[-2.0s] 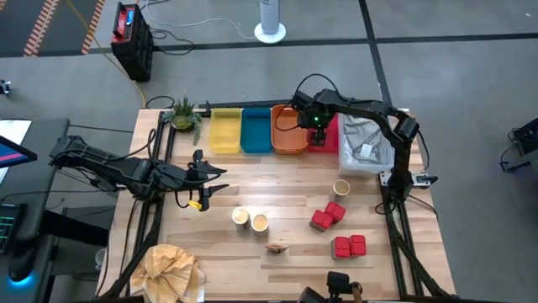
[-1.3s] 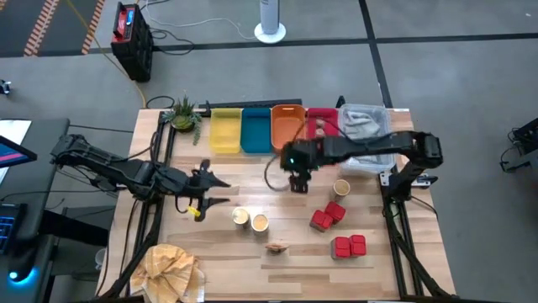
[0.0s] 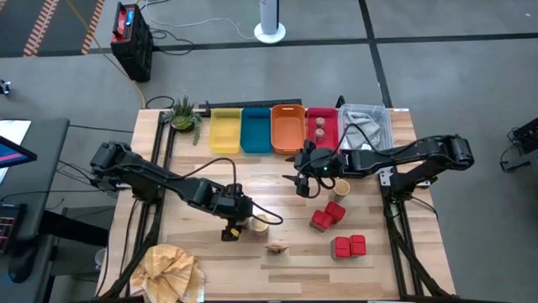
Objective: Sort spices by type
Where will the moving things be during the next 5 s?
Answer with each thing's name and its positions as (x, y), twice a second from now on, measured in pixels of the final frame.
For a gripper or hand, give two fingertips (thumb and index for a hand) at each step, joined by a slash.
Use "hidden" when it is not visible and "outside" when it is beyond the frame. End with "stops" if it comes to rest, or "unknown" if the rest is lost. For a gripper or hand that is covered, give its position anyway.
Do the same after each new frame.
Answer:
tan cylindrical spice canister: (241, 218) (241, 211) (240, 206) hidden (222, 123) stops
robot's left gripper: (247, 208)/(245, 227) (247, 207)/(245, 222) (240, 172)/(241, 187) (229, 121)/(236, 134) (217, 114)/(226, 122) (223, 117)/(232, 124) (222, 105)/(234, 117) (244, 164)/(246, 184) (262, 208)/(259, 231) (265, 213)/(261, 234) (265, 205)/(261, 226)
robot's right gripper: (282, 176)/(285, 160) (282, 176)/(285, 160) (282, 176)/(285, 160) (281, 175)/(284, 159) (280, 175)/(283, 158) (279, 172)/(282, 155) (279, 171)/(282, 154) (283, 170)/(286, 153) (282, 169)/(286, 153) (287, 166)/(291, 151) (286, 166)/(291, 150)

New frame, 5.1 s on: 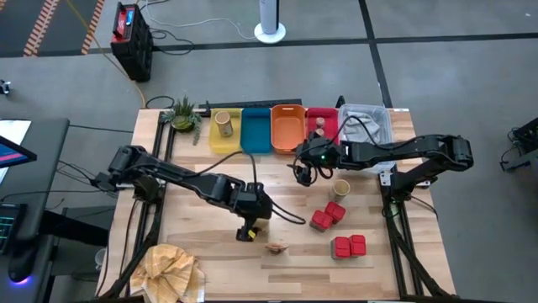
tan cylindrical spice canister: (260, 225) (260, 225) hidden hidden hidden hidden hidden hidden hidden (219, 140) (219, 140)
robot's left gripper: (265, 209)/(261, 230) (265, 212)/(263, 233) (263, 213)/(261, 234) (263, 211)/(263, 226) (248, 159)/(251, 175) (223, 129)/(231, 141) (218, 127)/(226, 137) (217, 129)/(228, 142) (241, 146)/(245, 164) (251, 188)/(250, 209) (249, 187)/(249, 209)
robot's right gripper: (286, 165)/(291, 150) (286, 165)/(291, 150) (285, 167)/(289, 151) (285, 167)/(289, 151) (285, 167)/(289, 151) (285, 169)/(289, 153) (284, 171)/(288, 155) (284, 171)/(288, 155) (292, 174)/(295, 158) (321, 202)/(325, 186) (354, 203)/(351, 186)

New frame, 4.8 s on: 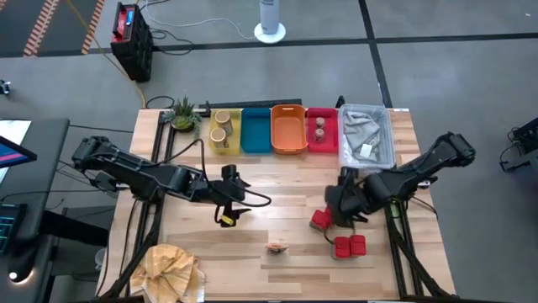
tan cylindrical spice canister: hidden (340, 191) hidden hidden hidden hidden hidden hidden (278, 179) (270, 181) (256, 183)
robot's left gripper: (251, 187)/(251, 209) (249, 187)/(249, 208) (249, 187)/(248, 208) (247, 187)/(247, 208) (247, 187)/(246, 208) (245, 187)/(245, 208) (245, 187)/(245, 208) (235, 182)/(235, 203) (242, 180)/(243, 200) (231, 172)/(235, 192) (229, 174)/(234, 193)
robot's right gripper: (335, 206)/(336, 188) (354, 202)/(349, 185) (347, 199)/(339, 181) (338, 197)/(327, 181) (325, 193)/(319, 174) (325, 191)/(325, 169) (328, 190)/(328, 169) (316, 189)/(317, 173) (291, 178)/(293, 161) (268, 186)/(265, 169) (263, 185)/(260, 164)

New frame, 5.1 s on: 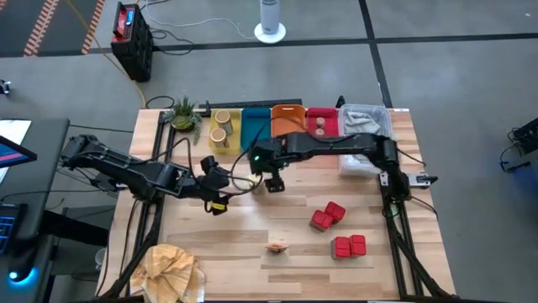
tan cylindrical spice canister: (256, 183) (256, 183) (256, 183) (256, 183) hidden hidden hidden hidden hidden (230, 134) (230, 134)
robot's left gripper: (232, 173)/(237, 193) (248, 170)/(252, 188) (260, 164)/(264, 184) (258, 172)/(261, 191) (261, 175)/(262, 188) (252, 152)/(254, 166) (238, 123)/(244, 135) (229, 120)/(236, 131) (228, 121)/(239, 136) (251, 149)/(254, 168) (266, 210)/(265, 232)
robot's right gripper: (265, 180)/(262, 159) (282, 164)/(285, 142) (286, 164)/(289, 142) (286, 170)/(289, 149) (286, 171)/(289, 149) (287, 171)/(290, 150) (287, 173)/(289, 151) (286, 173)/(289, 151) (286, 174)/(288, 152) (289, 174)/(292, 152) (292, 168)/(297, 148)

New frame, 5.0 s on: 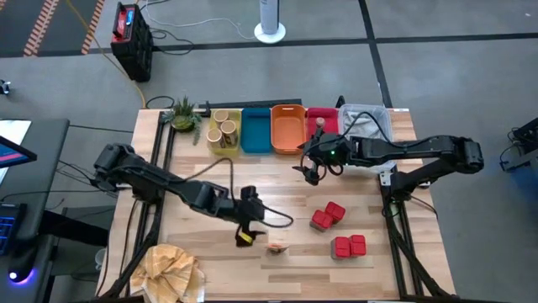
small brown spice packet: (277, 248) (277, 248) (277, 244) (276, 222) (271, 181) (265, 137) (260, 123) (259, 126) stops
robot's left gripper: (266, 210)/(265, 232) (276, 230)/(274, 252) (277, 235)/(276, 243) (272, 222)/(272, 222) (266, 181)/(266, 181) (258, 128)/(258, 128) (257, 119)/(257, 119) (257, 120)/(260, 124) (262, 137)/(265, 147) (256, 170)/(258, 181) (257, 178)/(259, 189)
robot's right gripper: (292, 168)/(297, 148) (293, 163)/(298, 143) (293, 157)/(300, 138) (293, 159)/(299, 140) (293, 165)/(298, 144) (292, 164)/(297, 143) (292, 164)/(297, 143) (292, 164)/(297, 143) (300, 173)/(307, 151) (309, 202)/(316, 180) (315, 221)/(319, 198)

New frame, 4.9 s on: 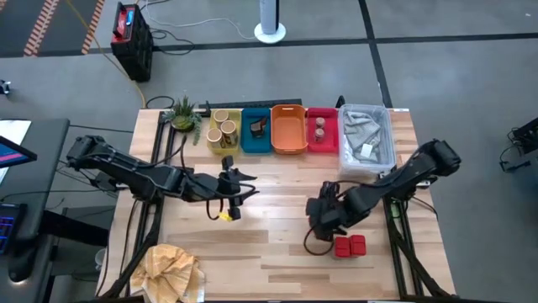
human hand: outside outside outside outside outside outside outside outside outside (314, 300)/(310, 268) (314, 301)/(317, 293)
robot's left gripper: (257, 178)/(259, 190) (255, 179)/(256, 190) (254, 179)/(256, 190) (254, 180)/(256, 191) (252, 180)/(254, 191) (252, 175)/(254, 185) (246, 171)/(248, 181) (238, 165)/(241, 176) (237, 158)/(240, 168) stops
robot's right gripper: (313, 221)/(317, 199) (314, 223)/(319, 201) (313, 229)/(319, 207) (312, 229)/(318, 209) (315, 229)/(318, 216) (302, 232)/(303, 218) (280, 189)/(281, 175) (279, 135)/(282, 121) (280, 123)/(280, 111) (285, 127)/(286, 113) (284, 128)/(286, 112)

